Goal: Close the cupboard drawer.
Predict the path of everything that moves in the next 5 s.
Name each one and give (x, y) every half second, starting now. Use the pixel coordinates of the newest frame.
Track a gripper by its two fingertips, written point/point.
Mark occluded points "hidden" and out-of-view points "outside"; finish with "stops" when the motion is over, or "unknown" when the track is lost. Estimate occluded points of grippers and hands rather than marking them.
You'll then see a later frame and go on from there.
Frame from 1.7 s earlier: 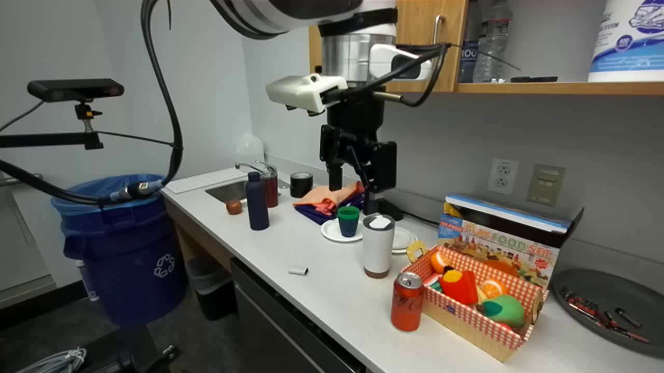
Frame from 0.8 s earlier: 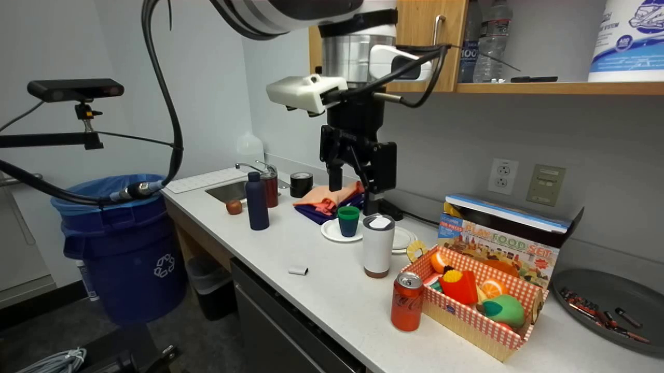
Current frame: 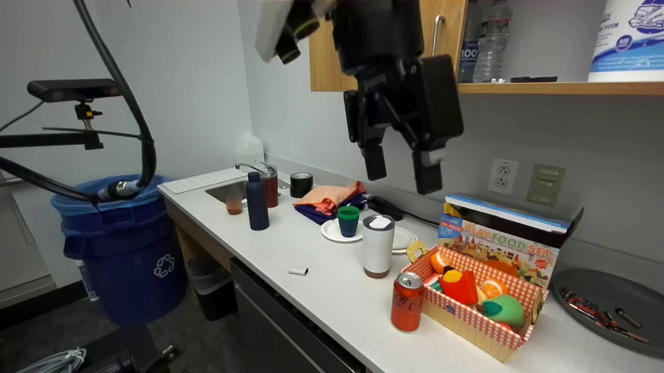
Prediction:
robot gripper: (378, 178)/(427, 193) (389, 167)/(440, 180) (446, 135)/(532, 142) (513, 103)/(643, 102) outside outside outside outside outside outside outside

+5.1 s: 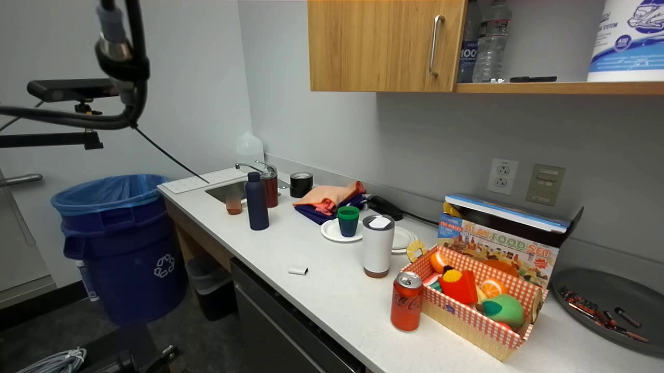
wooden cupboard door: hidden hidden hidden (649, 81) (603, 62) (569, 52) (565, 52) (559, 51) (550, 49) (552, 48) (561, 47)

